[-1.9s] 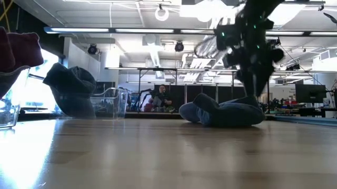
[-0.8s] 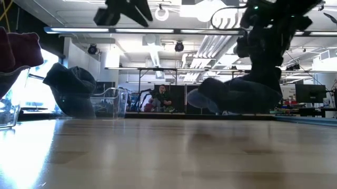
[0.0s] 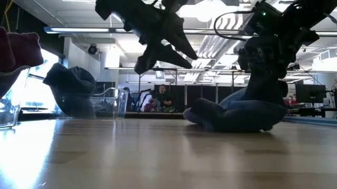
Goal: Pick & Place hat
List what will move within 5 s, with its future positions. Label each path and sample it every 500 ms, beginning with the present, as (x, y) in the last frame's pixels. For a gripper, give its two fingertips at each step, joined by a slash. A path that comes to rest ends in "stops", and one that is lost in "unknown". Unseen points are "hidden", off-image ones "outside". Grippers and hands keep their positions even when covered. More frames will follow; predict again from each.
dark blue baseball cap: (236, 113) (237, 112) (236, 113) (227, 112) (222, 112) (219, 112) (214, 112) (213, 113) (207, 115) (189, 113) (183, 113)
robot's left gripper: (192, 64)/(197, 57) (207, 44)/(212, 35) (221, 90)/(227, 84) (188, 93)/(190, 92) (206, 74)/(206, 74) (187, 122)/(187, 122) (174, 64)/(174, 64) (217, 93)/(217, 93) (209, 129)/(209, 129) (191, 76)/(191, 76) (138, 78)/(138, 78)
robot's right gripper: (246, 98)/(248, 102) (245, 68)/(248, 74) (259, 88)/(259, 89) (265, 105)/(265, 105) (243, 83)/(243, 83) (253, 123)/(253, 123) (238, 89)/(238, 89) (235, 104)/(234, 104) (252, 121)/(252, 121) (235, 71)/(234, 71) (210, 108)/(200, 104)

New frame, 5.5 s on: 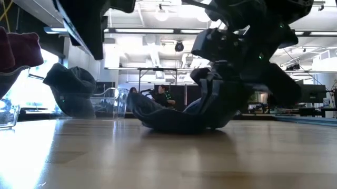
dark blue baseball cap: (182, 113) (183, 111) (184, 109) (185, 107) (186, 104) (187, 101) (199, 99) (199, 89) (195, 88) (192, 86) (186, 88)
robot's left gripper: (100, 55)/(100, 55) (168, 42)/(166, 37) (158, 93)/(154, 93) (144, 96)/(143, 96) (144, 95)/(144, 95) (148, 77)/(148, 77) (159, 54)/(156, 48) (182, 55)/(180, 55) (191, 44)/(195, 48) (192, 61)/(194, 67) (190, 69)/(190, 69)
robot's right gripper: (196, 126)/(195, 126) (204, 92)/(204, 92) (202, 79)/(201, 79) (210, 74)/(203, 79) (242, 93)/(217, 87) (225, 106)/(223, 106) (221, 87)/(221, 88) (219, 66)/(219, 66) (208, 62)/(207, 62) (207, 58)/(207, 58) (218, 45)/(209, 57)

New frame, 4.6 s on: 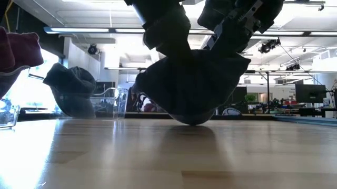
dark blue baseball cap: (191, 86) (184, 88) (183, 89) (196, 86) (191, 96) (193, 112) (203, 112) (204, 116) (204, 118) (209, 117) (200, 117)
robot's left gripper: (193, 63)/(194, 67) (186, 71)/(186, 71) (184, 72)/(184, 71) (178, 59)/(178, 59) (190, 56)/(190, 46) (109, 67)/(95, 51) (83, 98)/(87, 99) (176, 67)/(185, 59) (177, 115)/(177, 115) (191, 70)/(191, 70) (169, 125)/(169, 125)
robot's right gripper: (207, 58)/(207, 58) (221, 41)/(213, 55) (219, 69)/(219, 69) (232, 105)/(232, 106) (223, 50)/(218, 56) (238, 64)/(208, 76) (244, 132)/(231, 139) (212, 72)/(213, 82) (261, 129)/(261, 129) (272, 101)/(271, 101) (243, 127)/(243, 127)

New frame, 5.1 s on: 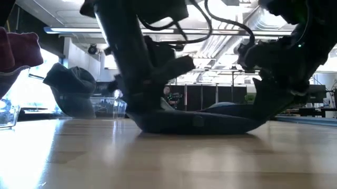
dark blue baseball cap: (197, 117) (202, 114) (194, 116) (193, 114) (193, 104) (198, 65) (228, 63) (241, 56) (253, 55) (234, 72) (156, 60)
robot's left gripper: (157, 126)/(157, 126) (176, 92)/(176, 92) (158, 101)/(158, 101) outside outside outside outside (207, 6)/(217, 1) outside outside (157, 28)/(157, 28)
robot's right gripper: (252, 129)/(252, 129) (245, 96)/(245, 96) (245, 113)/(245, 113) (219, 86)/(214, 89) (215, 124)/(213, 123) (211, 16)/(210, 17) outside outside outside (239, 29)/(234, 40) (263, 27)/(258, 36)

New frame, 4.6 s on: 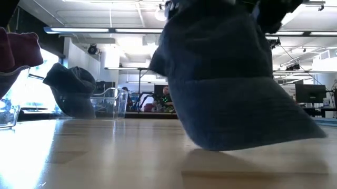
dark blue baseball cap: (229, 77) (138, 56) (107, 40) (93, 56) (88, 69) (85, 79) (82, 87) (81, 88) (81, 89) (80, 89) (78, 90)
robot's left gripper: (213, 11)/(213, 10) (144, 26)/(144, 26) (115, 15)/(115, 15) (101, 30)/(101, 30) (85, 56)/(85, 56) (87, 57)/(88, 58) (74, 66)/(76, 67) (86, 45)/(93, 47) (115, 72)/(116, 72) (81, 84)/(81, 84) (102, 74)/(102, 74)
robot's right gripper: (249, 36)/(243, 47) (260, 22)/(255, 31) (243, 25)/(241, 31) (233, 32)/(234, 37) (231, 37)/(233, 40) (230, 40)/(232, 42) stops

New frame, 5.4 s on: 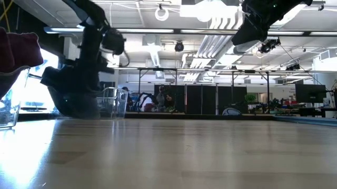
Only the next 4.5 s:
robot's left gripper: (84, 90)/(84, 90) (101, 59)/(101, 59) (108, 41)/(108, 41) (109, 40)/(109, 40) (110, 40)/(110, 40) (113, 36)/(113, 36) (117, 31)/(117, 31) (115, 45)/(115, 45) (103, 45)/(103, 45) (83, 47)/(83, 47)
robot's right gripper: (231, 42)/(233, 44) (230, 25)/(231, 29) (247, 14)/(247, 14) (252, 38)/(252, 38) (262, 53)/(262, 53) (258, 60)/(258, 60) stops

